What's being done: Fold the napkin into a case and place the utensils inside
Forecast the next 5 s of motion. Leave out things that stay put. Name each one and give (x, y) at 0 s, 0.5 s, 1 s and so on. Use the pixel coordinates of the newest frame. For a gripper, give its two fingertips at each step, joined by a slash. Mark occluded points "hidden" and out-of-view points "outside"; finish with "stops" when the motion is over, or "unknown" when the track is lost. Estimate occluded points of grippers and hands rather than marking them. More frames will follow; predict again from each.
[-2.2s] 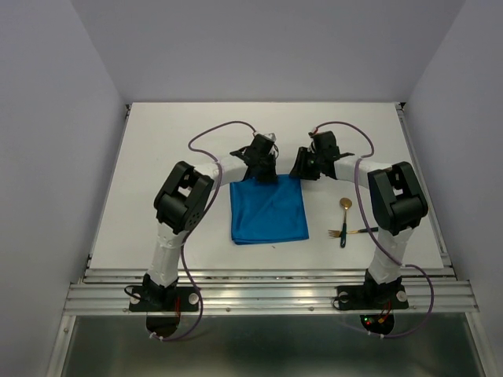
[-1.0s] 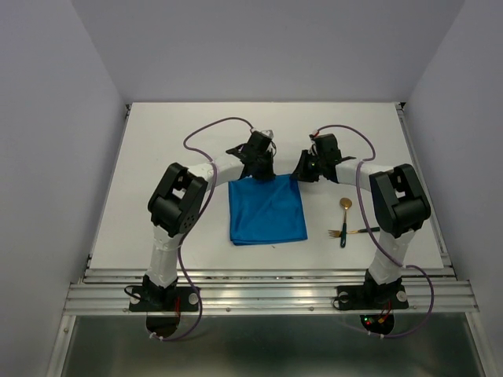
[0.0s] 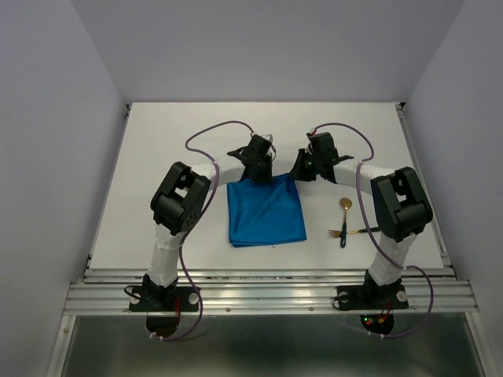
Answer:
robot's left gripper: (272, 182)/(272, 182) (273, 181)/(273, 181) (273, 181)/(273, 181) (273, 181)/(273, 181) (274, 181)/(274, 181) (274, 181)/(274, 181) (275, 181)/(275, 181) (271, 181)/(271, 181) (260, 186)/(260, 186) (254, 197)/(254, 197) (257, 195)/(257, 195)
robot's right gripper: (288, 177)/(288, 177) (287, 176)/(291, 178) (287, 177)/(302, 181) (285, 177)/(290, 179) (284, 177)/(284, 177) (276, 178)/(276, 178) (273, 177)/(273, 177) (274, 179)/(274, 179) (274, 178)/(274, 178) (276, 180)/(276, 180) (271, 177)/(271, 177)

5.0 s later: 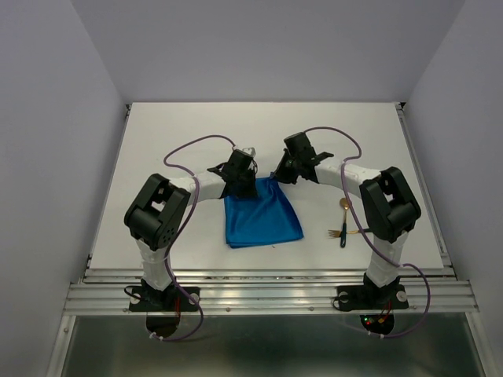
robot's left gripper: (257, 195)/(257, 195) (258, 195)/(258, 195) (258, 196)/(258, 196) (257, 192)/(257, 192) (255, 185)/(255, 185) (254, 185)/(258, 185) (254, 191)/(254, 191) (262, 185)/(262, 185) (286, 162)/(286, 162) (286, 160)/(286, 160) (278, 165)/(280, 165)
robot's right gripper: (272, 178)/(272, 178) (265, 182)/(265, 182) (264, 180)/(270, 183) (263, 174)/(271, 178) (266, 175)/(271, 177) (287, 157)/(301, 163) (304, 174)/(317, 179) (305, 171)/(319, 176) (306, 179)/(320, 184) (304, 199)/(314, 202) (299, 212)/(304, 214)

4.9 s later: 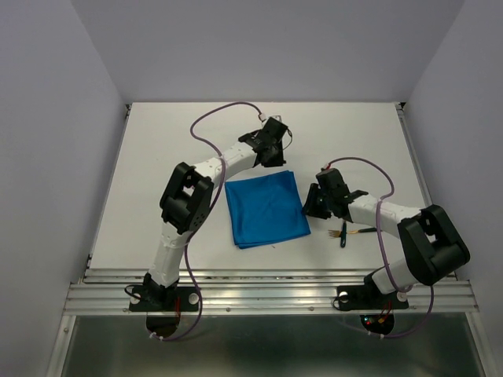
robot's left gripper: (279, 165)/(280, 165) (277, 169)/(285, 169) (288, 167)/(295, 167) (287, 174)/(301, 174) (285, 175)/(297, 175) (283, 178)/(295, 177) (281, 181)/(292, 181) (288, 178)/(288, 178) (292, 182)/(292, 182) (294, 180)/(294, 180) (294, 177)/(294, 177)
robot's right gripper: (302, 212)/(308, 213) (293, 217)/(298, 219) (332, 192)/(344, 200) (331, 193)/(345, 202) (330, 193)/(343, 202) (328, 195)/(341, 204) (327, 196)/(340, 205) (327, 196)/(340, 205) (311, 198)/(325, 204) (284, 220)/(299, 222) (292, 223)/(296, 223)

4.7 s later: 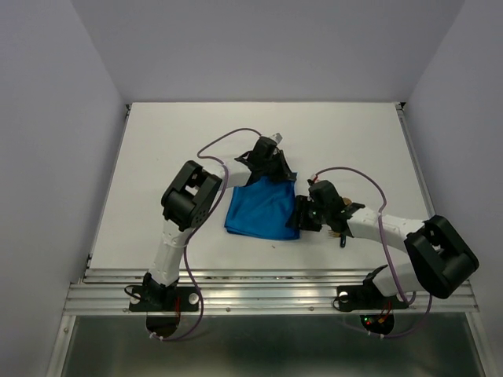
blue cloth napkin: (263, 207) (264, 205) (266, 203) (273, 200) (284, 197) (282, 198) (280, 199) (278, 200) (277, 200) (275, 199) (273, 197)
robot's left gripper: (295, 178)/(295, 178) (294, 176)/(294, 176) (292, 173)/(292, 173) (295, 167)/(295, 167) (299, 161)/(299, 161) (298, 163)/(298, 163) (295, 168)/(295, 168) (294, 169)/(294, 169) (292, 171)/(292, 171) (291, 173)/(291, 173) (288, 172)/(294, 168)
robot's right gripper: (287, 224)/(296, 226) (290, 220)/(296, 221) (289, 220)/(290, 220) (309, 205)/(309, 205) (319, 207)/(319, 207) (313, 209)/(315, 209) (305, 209)/(311, 209) (298, 210)/(302, 210) (297, 208)/(297, 208) (290, 206)/(290, 206) (287, 208)/(287, 208)

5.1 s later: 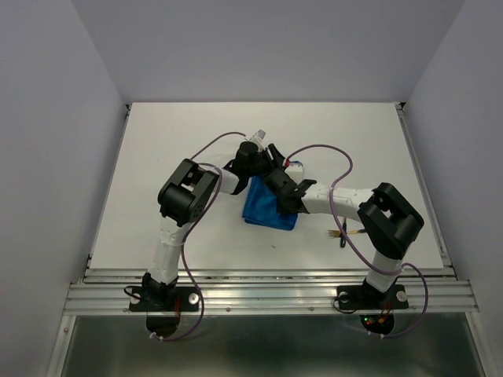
robot's left gripper: (287, 170)/(295, 166) (280, 164)/(294, 158) (261, 148)/(276, 142) (262, 175)/(262, 175) (264, 196)/(264, 196) (269, 202)/(269, 202) (267, 207)/(267, 207) (269, 209)/(269, 209) (268, 212)/(268, 212) (266, 213)/(266, 213) (256, 186)/(260, 184)

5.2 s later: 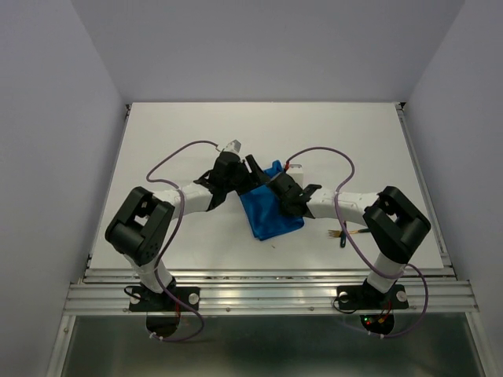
robot's left gripper: (257, 185)/(270, 179) (266, 171)/(281, 164) (263, 176)/(279, 170) (269, 179)/(276, 176) stops
robot's right gripper: (287, 208)/(287, 208) (286, 208)/(286, 208) (286, 208)/(286, 208) (286, 208)/(286, 208) (286, 208)/(286, 208) (284, 201)/(291, 201) (293, 205)/(295, 205) (294, 217)/(295, 217) stops

